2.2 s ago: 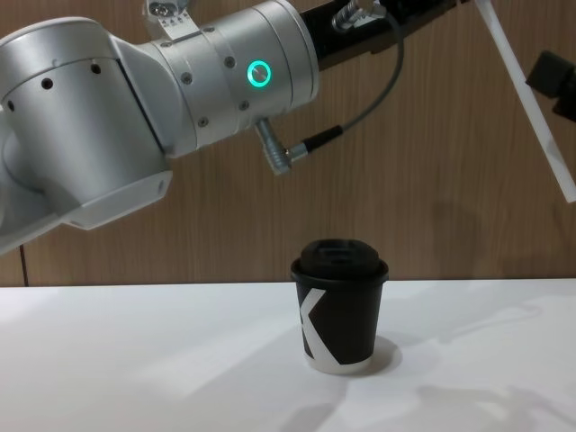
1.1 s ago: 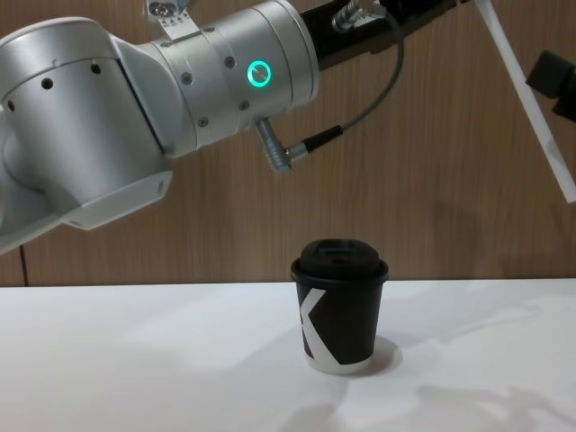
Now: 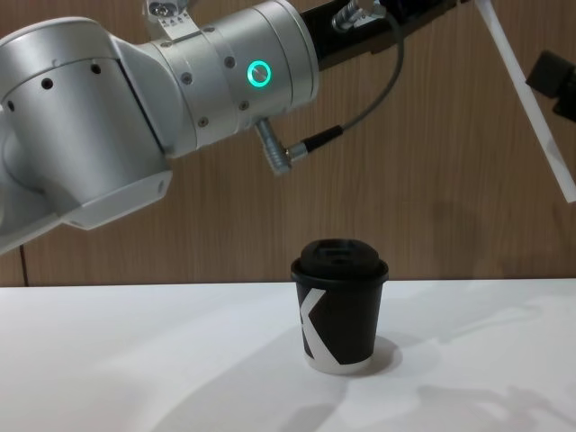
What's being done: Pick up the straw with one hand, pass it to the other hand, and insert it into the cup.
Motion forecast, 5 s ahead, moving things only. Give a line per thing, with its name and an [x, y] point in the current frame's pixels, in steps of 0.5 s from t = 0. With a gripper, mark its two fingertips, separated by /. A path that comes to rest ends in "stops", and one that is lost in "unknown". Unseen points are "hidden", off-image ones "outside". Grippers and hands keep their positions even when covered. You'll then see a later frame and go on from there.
white straw: [502, 45] [502, 45] [502, 45] [502, 45] [498, 48] [493, 51] [472, 65] [447, 83] [424, 99] [406, 107] [403, 109]
left gripper: outside outside outside outside outside outside outside outside [435, 44]/[431, 41] [421, 56]/[417, 54] [420, 59]/[417, 57]

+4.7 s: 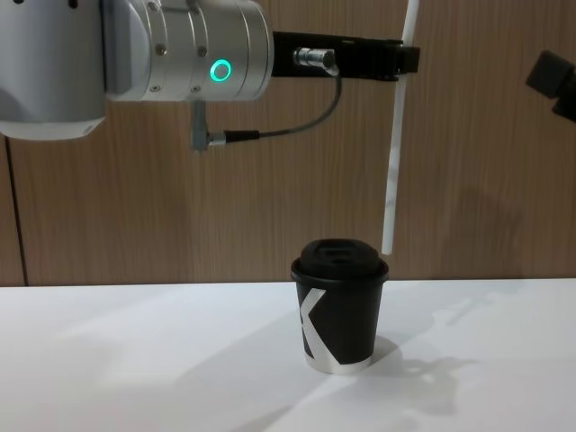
white straw: [399, 111] [407, 108] [415, 106] [417, 108] [411, 115] [403, 124] [385, 134] [389, 119] [408, 88] [427, 57] [437, 29]
left gripper: [415, 60]/[411, 58] [424, 58]/[420, 56] [432, 55]/[429, 53] [436, 56]/[432, 54] [432, 64]/[429, 62] [424, 73]/[422, 70] [405, 86]/[403, 83] [408, 72]/[406, 69] [427, 40]/[424, 38] [445, 7]/[442, 6] outside

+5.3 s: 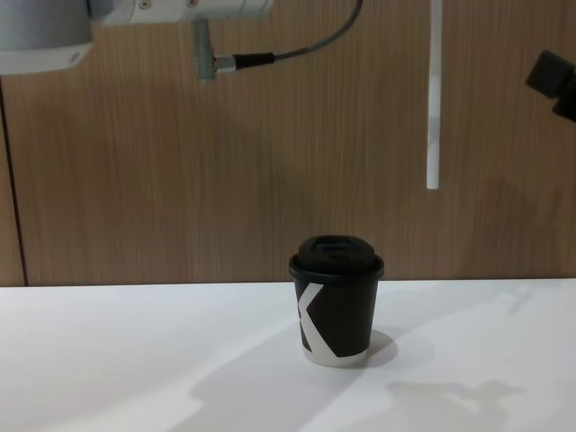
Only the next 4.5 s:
white straw: [436, 18] [414, 16] [383, 40] [354, 64] [348, 70] [348, 68] [345, 70] [342, 72] [338, 66] [321, 60]
left gripper: outside outside outside [367, 8]/[364, 6] [360, 16]/[357, 14] [361, 16]/[358, 15] [359, 18]/[355, 17] [356, 21]/[352, 19] [353, 14]/[350, 13] [337, 10]/[333, 8]

